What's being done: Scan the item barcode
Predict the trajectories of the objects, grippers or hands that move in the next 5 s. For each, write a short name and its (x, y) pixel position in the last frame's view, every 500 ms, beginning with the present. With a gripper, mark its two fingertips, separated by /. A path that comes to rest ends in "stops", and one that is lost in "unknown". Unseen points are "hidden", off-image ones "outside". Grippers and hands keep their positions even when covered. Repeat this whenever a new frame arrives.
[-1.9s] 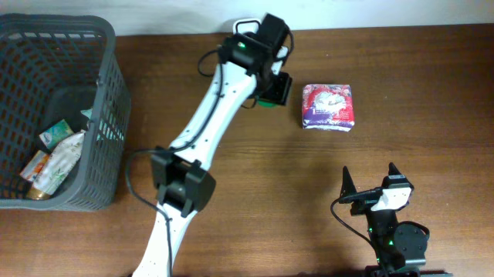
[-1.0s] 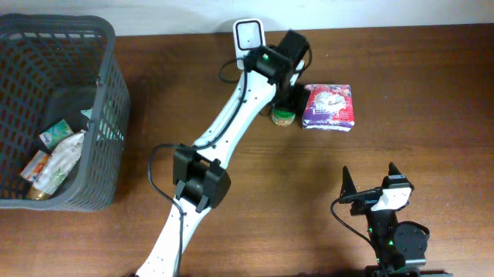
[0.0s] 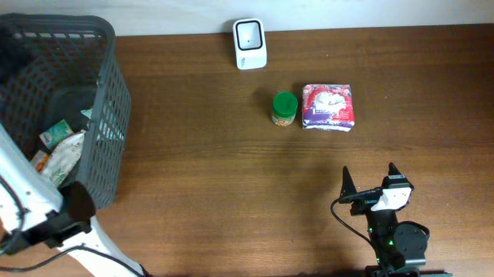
teal soft packet: (96, 123) (96, 123) (96, 123) (96, 123) (79, 99) (63, 76) (54, 41) (133, 29) (223, 91) (249, 122) (255, 129)
robot's left gripper: outside/(19, 51) (46, 92)/(71, 75) (69, 120)/(93, 103) (79, 134)/(102, 118) (98, 134)/(109, 126) (64, 85)/(70, 81) (47, 39)/(52, 35) (142, 26)/(147, 24) (226, 90)/(233, 90) (248, 117)/(261, 116) (262, 123)/(276, 123)

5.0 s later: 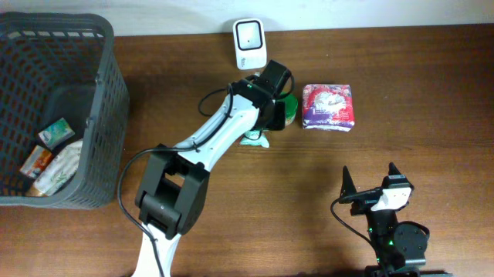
green-lidded jar: (286, 110) (285, 110) (284, 109) (290, 109) (297, 109) stops
teal soft packet: (255, 129) (256, 127) (257, 125) (264, 120) (272, 115) stops
robot's left gripper: (262, 123)/(276, 123) (229, 126)/(250, 122) (253, 125)/(265, 123) (265, 115)/(278, 114) (253, 114)/(274, 110) (219, 70)/(247, 64) (66, 79)/(115, 58) outside/(28, 82) (30, 129)/(73, 120) (53, 143)/(84, 142) (66, 159)/(98, 159)

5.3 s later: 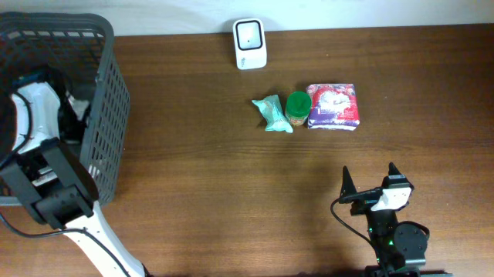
white tube with gold cap: (62, 175) (62, 175) (62, 175) (62, 175) (62, 175) (62, 175) (62, 174) (57, 157) (42, 111) (93, 85) (162, 97)
robot's left gripper: (63, 150)/(93, 151) (68, 112)/(104, 102) (56, 144)/(87, 116) (28, 145)/(55, 109) (43, 192)/(57, 158) (67, 195)/(73, 172) (72, 186)/(72, 185) (62, 166)/(63, 164) (20, 105)/(21, 101) (82, 66)/(84, 64) (195, 75)/(198, 75)

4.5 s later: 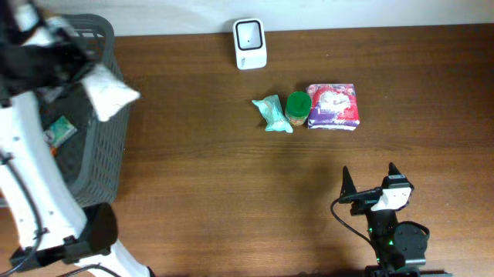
white tube with gold cap: (96, 83) (167, 98) (237, 112) (243, 114) (248, 116) stops
robot's left gripper: (90, 65)/(93, 62) (202, 78)/(205, 78) (244, 102)/(247, 102) (243, 120)/(253, 120) (250, 110)/(268, 109) (206, 57)/(233, 51) (88, 30)/(129, 12) (35, 66)/(72, 39) (23, 134)/(58, 110) (39, 131)/(73, 122) (31, 130)/(70, 133)

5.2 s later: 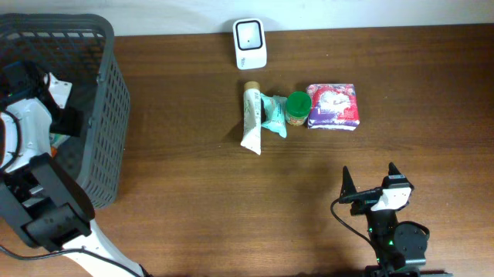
small green tissue pack: (59, 132) (59, 132) (60, 130) (54, 53) (123, 63) (203, 87) (269, 105) (278, 104) stops
robot's left gripper: (38, 123)/(74, 129) (55, 133)/(68, 137) (67, 126)/(67, 126) (45, 48)/(45, 48) (168, 55)/(169, 55) (237, 90)/(238, 89) (269, 104)/(274, 104) (253, 91)/(284, 87) (112, 52)/(156, 35) outside/(37, 68) (27, 119)/(72, 125)

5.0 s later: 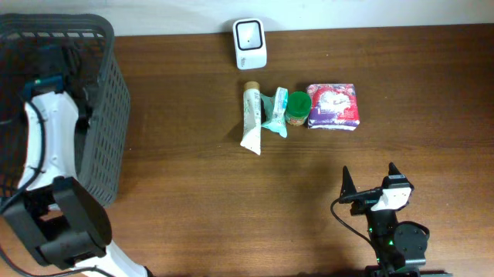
small orange tissue pack: hidden (40, 157) (40, 157) hidden (49, 150) (47, 37) (182, 59) (241, 76) (250, 88) (259, 100) (262, 105)
robot's left gripper: (27, 119)/(72, 125) (20, 147)/(55, 152) (35, 150)/(59, 155) (38, 162)/(50, 165) (51, 149)/(51, 149) (42, 35)/(42, 35) (201, 42)/(201, 42) (251, 80)/(251, 80) (250, 97)/(261, 96) (253, 97)/(274, 95) (170, 73)/(214, 71)

